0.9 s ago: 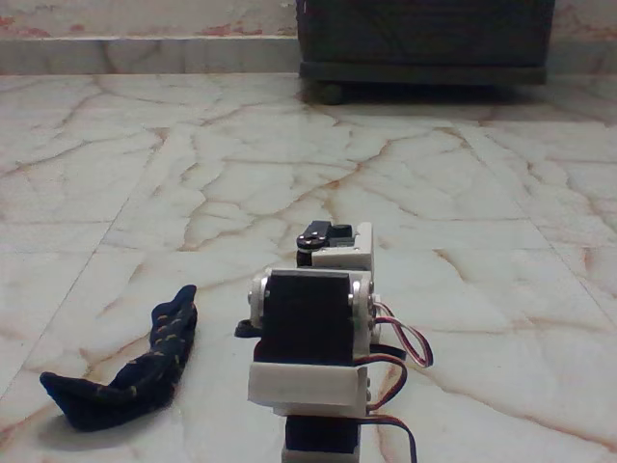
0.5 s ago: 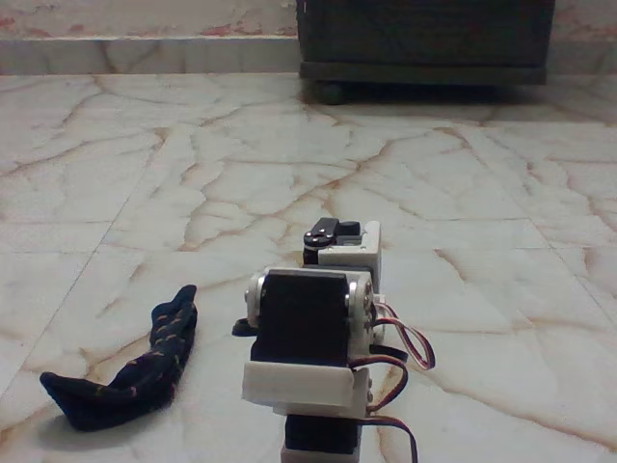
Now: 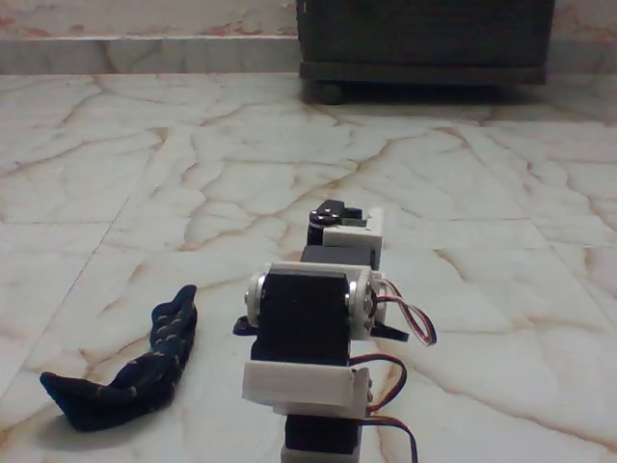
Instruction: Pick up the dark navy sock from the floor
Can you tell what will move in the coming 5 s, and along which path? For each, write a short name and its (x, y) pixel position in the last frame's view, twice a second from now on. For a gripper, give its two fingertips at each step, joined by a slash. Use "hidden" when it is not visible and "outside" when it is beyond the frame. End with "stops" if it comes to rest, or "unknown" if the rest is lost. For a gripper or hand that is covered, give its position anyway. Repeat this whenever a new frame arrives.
dark navy sock: (139, 374) (139, 374) (139, 374) (139, 374) (139, 374) (137, 376) (133, 378) (172, 375) (224, 371) (288, 345) (332, 257)
gripper: (360, 203)/(359, 203) (321, 211)/(320, 213) (302, 302)/(289, 312) (254, 353)/(242, 360) (200, 380)/(188, 386) (176, 415)/(164, 421) (164, 417)/(155, 422) (182, 412)/(182, 412) (246, 361)/(245, 361) (308, 316)/(308, 317) (337, 226)/(337, 227)

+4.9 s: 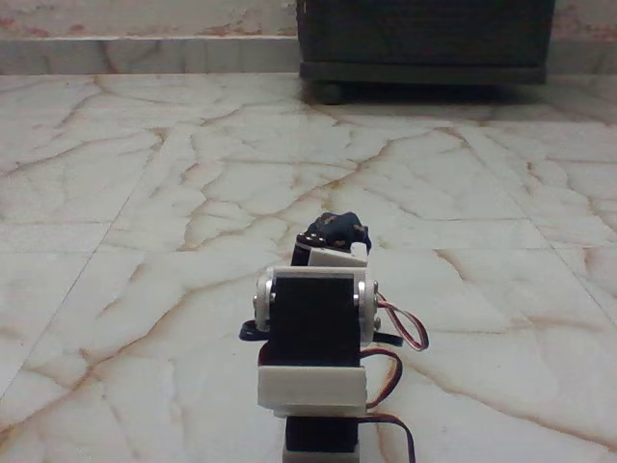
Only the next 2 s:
dark navy sock: (332, 258) (333, 250) (334, 241) (335, 234) (335, 234)
gripper: (335, 243)/(335, 243) (335, 210)/(335, 210) stops

